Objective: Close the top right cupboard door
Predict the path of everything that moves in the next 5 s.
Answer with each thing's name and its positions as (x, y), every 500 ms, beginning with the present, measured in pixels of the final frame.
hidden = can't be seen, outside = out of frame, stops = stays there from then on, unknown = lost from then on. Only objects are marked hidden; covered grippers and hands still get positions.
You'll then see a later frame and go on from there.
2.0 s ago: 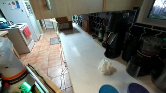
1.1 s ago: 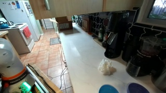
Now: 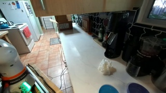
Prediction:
wooden cupboard door: (66, 7) (68, 7) (71, 7) (74, 6) (76, 6) (79, 6) (82, 6) (84, 6) stops

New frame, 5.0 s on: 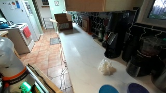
wooden cupboard door: (85, 6) (85, 6) (86, 6) (87, 6) (88, 6) (90, 5) (91, 5) stops

